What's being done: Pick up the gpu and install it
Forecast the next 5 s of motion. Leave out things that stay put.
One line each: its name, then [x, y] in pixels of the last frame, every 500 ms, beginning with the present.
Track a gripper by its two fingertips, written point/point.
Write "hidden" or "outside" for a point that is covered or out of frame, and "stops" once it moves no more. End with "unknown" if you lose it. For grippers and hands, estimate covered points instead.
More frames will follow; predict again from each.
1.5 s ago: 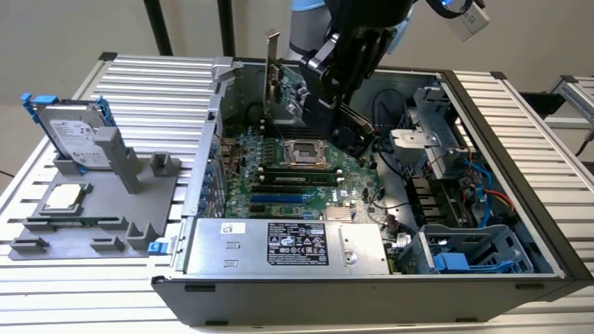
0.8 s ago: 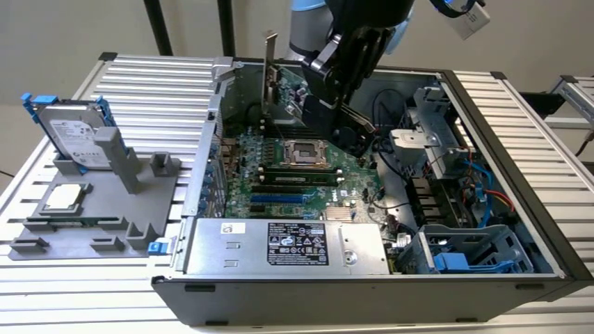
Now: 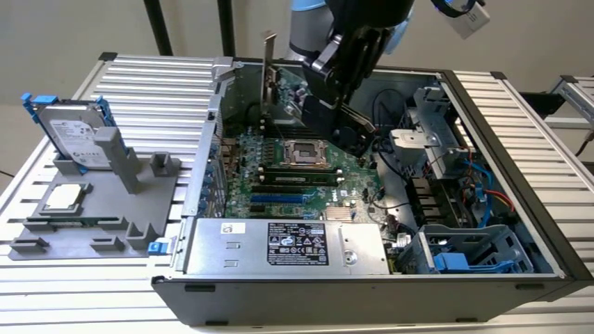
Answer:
graphics card with black cooler: [316, 109] [314, 109] [313, 110] [311, 111] [310, 113] [310, 114] [309, 115] [309, 116] [309, 117] stops

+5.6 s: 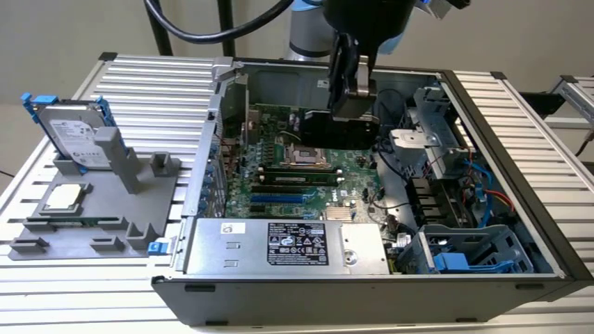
graphics card with black cooler: [310, 125] [310, 128] [309, 131] [309, 135] [308, 138] [308, 139] [307, 141] stops
gripper: [337, 123]/[337, 123] [336, 126]/[336, 126] [335, 130]/[335, 130] [334, 133]/[334, 133] [333, 136]/[333, 136] [333, 138]/[333, 138] stops

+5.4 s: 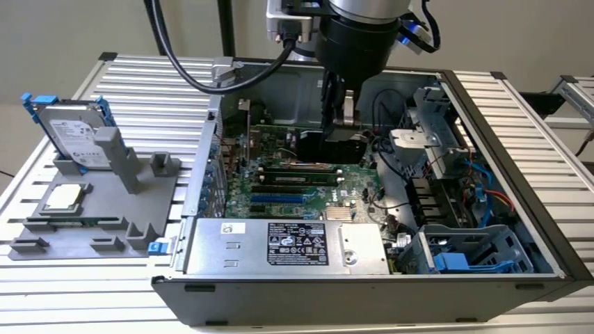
graphics card with black cooler: [304, 145] [304, 145] [303, 147] [303, 148] [303, 150] [303, 152] [303, 154] stops
gripper: [330, 141]/[330, 141] [329, 142]/[329, 142] [329, 143]/[329, 143] [329, 145]/[329, 145] [328, 147]/[328, 147] [328, 149]/[328, 149] [327, 150]/[327, 150] stops

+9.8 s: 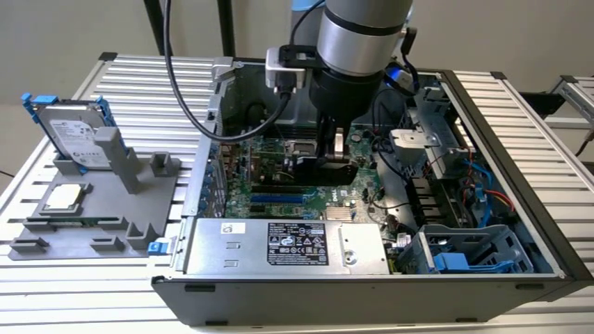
graphics card with black cooler: [302, 169] [302, 169] [302, 169] [302, 170] [301, 172] [301, 174] [298, 177] stops
gripper: [324, 166]/[324, 166] [324, 166]/[324, 166] [324, 166]/[324, 166] [324, 167]/[324, 167] [323, 169]/[323, 169] [323, 171]/[323, 171] [320, 174]/[320, 174] stops

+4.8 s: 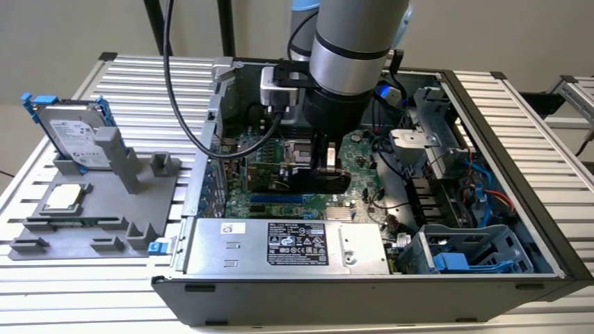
graphics card with black cooler: [296, 178] [293, 180] [288, 181] [283, 182] [278, 184] [276, 184] [273, 185] [272, 185] stops
gripper: [318, 176]/[318, 176] [316, 177]/[316, 177] [311, 178]/[311, 178] [306, 180]/[306, 180] [301, 181]/[301, 181] [298, 181]/[298, 181] [295, 181]/[295, 181] stops

